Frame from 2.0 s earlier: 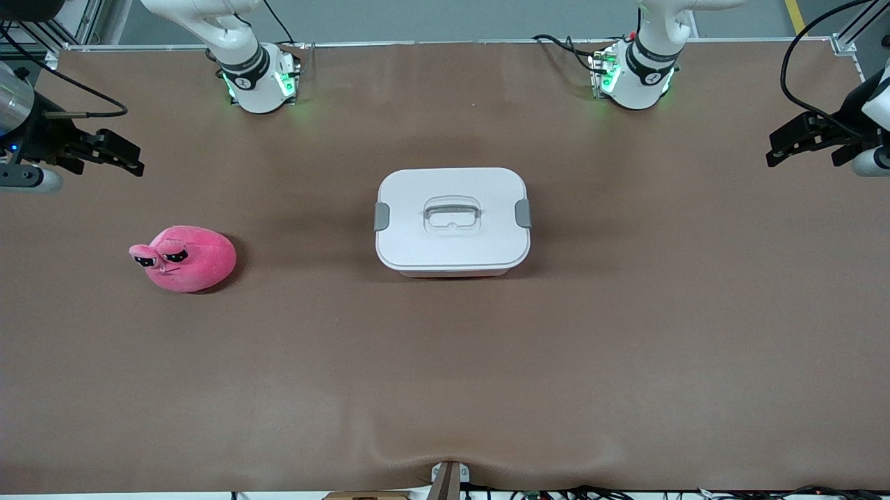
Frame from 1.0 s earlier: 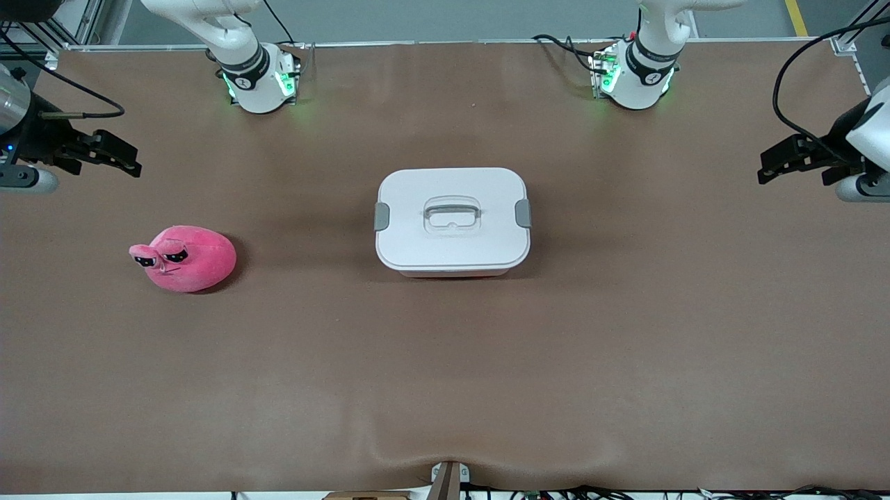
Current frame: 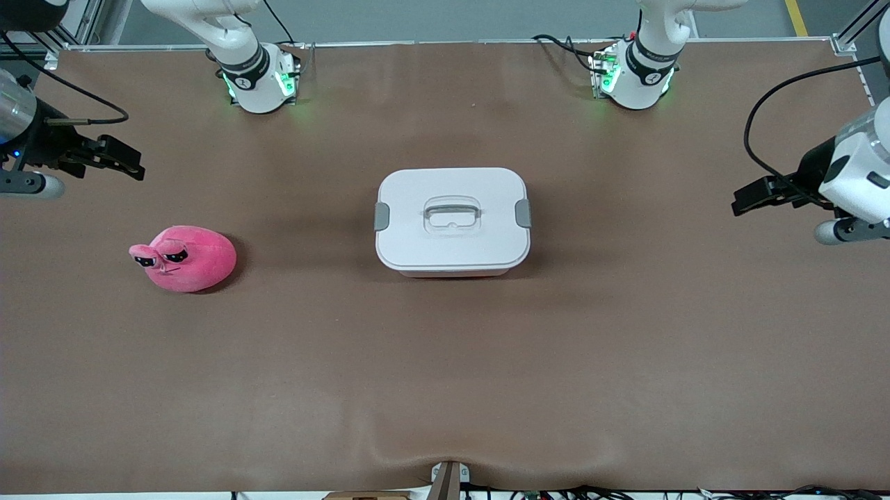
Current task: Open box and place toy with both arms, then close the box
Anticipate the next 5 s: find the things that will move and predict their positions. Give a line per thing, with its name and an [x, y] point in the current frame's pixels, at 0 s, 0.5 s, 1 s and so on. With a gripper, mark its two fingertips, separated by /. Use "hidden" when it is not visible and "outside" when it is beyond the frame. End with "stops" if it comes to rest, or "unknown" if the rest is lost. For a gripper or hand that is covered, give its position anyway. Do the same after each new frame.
robot's left gripper: [736, 211]/[790, 203] [682, 225]/[732, 210] [619, 227]/[662, 201] [584, 225]/[620, 191] [559, 225]/[585, 184] [524, 226]/[540, 184] [495, 226]/[501, 183] [470, 229]/[470, 188] [455, 234]/[454, 194] [453, 231]/[453, 193] [450, 220]/[450, 202]
robot's right gripper: [86, 173]/[141, 175] [78, 196]/[132, 193] [101, 243]/[151, 228] [117, 268]/[160, 240] [140, 265]/[177, 239] [150, 263]/[185, 237] [159, 258]/[193, 232] [161, 254]/[195, 230] [166, 251]/[191, 232] [172, 246]/[183, 238] [165, 248]/[171, 243]

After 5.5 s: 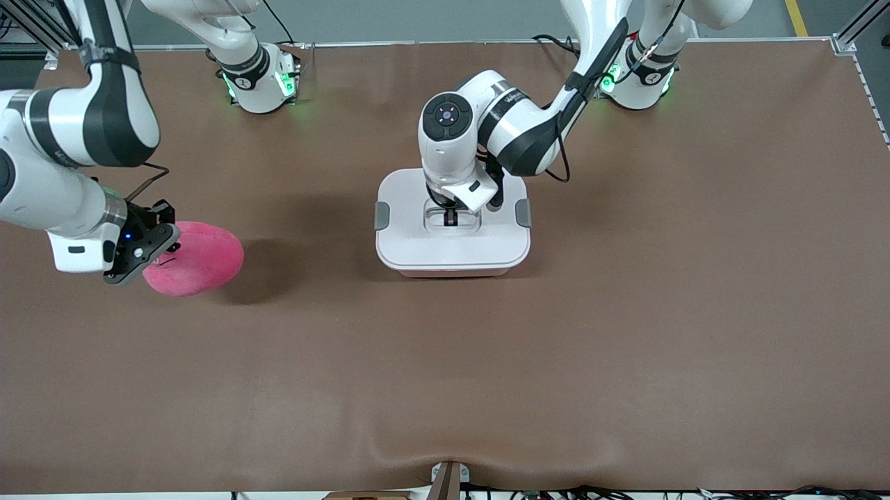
pink plush toy: [191, 258] [211, 263] [237, 264] [289, 249] [339, 220] [351, 207] [376, 202] [404, 199] [460, 221] stops
white box lid with handle: [452, 218] [455, 218] [466, 222] [506, 240] [542, 257] [576, 271] [604, 279] [630, 286] [630, 286] [630, 286] [609, 279]
robot's left gripper: [450, 213]/[450, 210] [450, 211]/[449, 208] [462, 218]/[461, 215] [504, 236]/[504, 232] [542, 254]/[542, 251] [575, 267]/[575, 264] [614, 277]/[614, 273] [635, 283]/[634, 280] [632, 283]/[632, 280] stops
robot's right gripper: [166, 243]/[171, 239] [190, 243]/[195, 237] [215, 245]/[217, 239] [277, 226]/[277, 220] [334, 193]/[332, 187] [354, 173]/[352, 168] [395, 175]/[392, 170] [408, 175]/[401, 165] [425, 162]/[405, 127] [353, 203]/[350, 160] [253, 249]/[273, 203]

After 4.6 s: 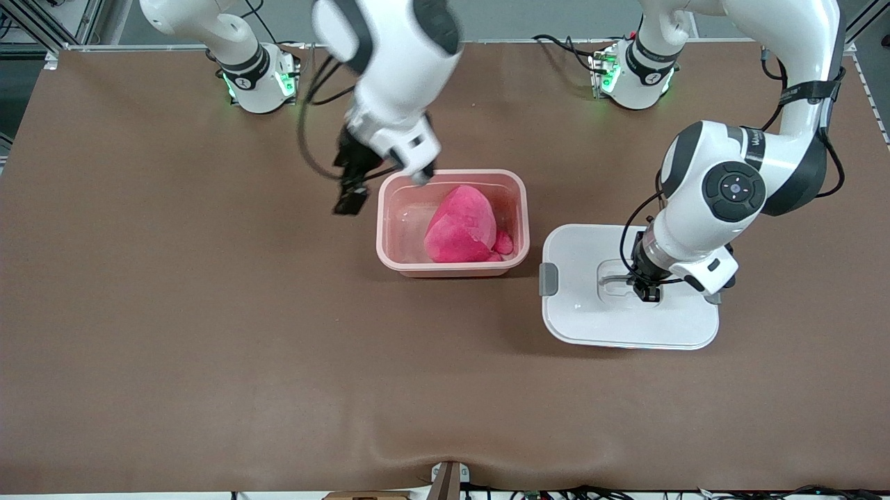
white box lid with handle: [630, 286] [606, 278] [581, 271] [551, 259] [522, 245] [495, 232] [469, 221] [456, 217] stops
robot's left gripper: [632, 283]/[632, 280] [622, 280]/[622, 277] [586, 266]/[586, 263] [553, 254]/[553, 251] [523, 241]/[523, 238] [495, 227]/[495, 224] [470, 216]/[470, 213] [455, 212]/[455, 209] stops
robot's right gripper: [335, 212]/[336, 168] [243, 253]/[266, 208] [134, 277]/[177, 240] [76, 256]/[125, 233] [87, 211]/[137, 201] [95, 205]/[142, 206] [72, 200]/[121, 201] [52, 198]/[104, 200] [46, 180]/[99, 181] [42, 179]/[97, 172] [42, 180]/[97, 169]

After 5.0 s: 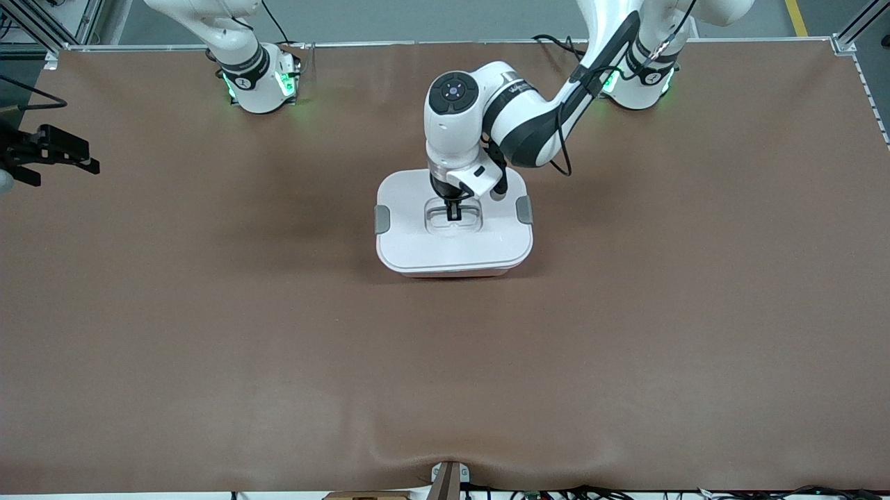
robot's left gripper: [451, 214]/[451, 211] [449, 213]/[449, 210] [450, 213]/[449, 211] [446, 220]/[445, 204] [454, 226]/[453, 189] [494, 254]/[497, 214] [542, 272]/[551, 230] [594, 292]/[612, 251] [650, 301]/[674, 263] [681, 285]/[715, 252] [736, 258]/[783, 231]
robot's right gripper: [42, 180]/[97, 169] [42, 178]/[96, 171] [40, 182]/[94, 185] [48, 186]/[102, 188] [51, 185]/[105, 186] stops

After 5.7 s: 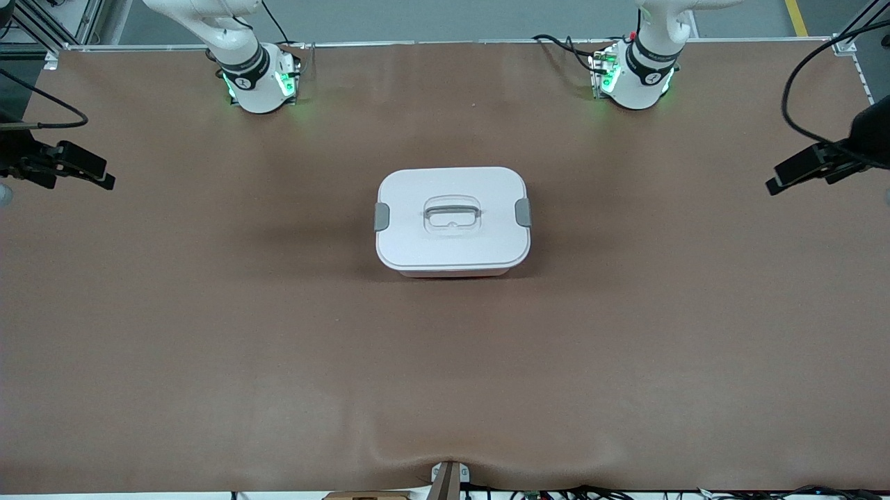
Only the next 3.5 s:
robot's left gripper: [771, 191]/[824, 180] [775, 160]/[834, 153] [773, 155]/[832, 148] [775, 159]/[836, 156] [786, 160]/[846, 156] [799, 160]/[858, 154] [793, 160]/[853, 155] [792, 162]/[852, 157]

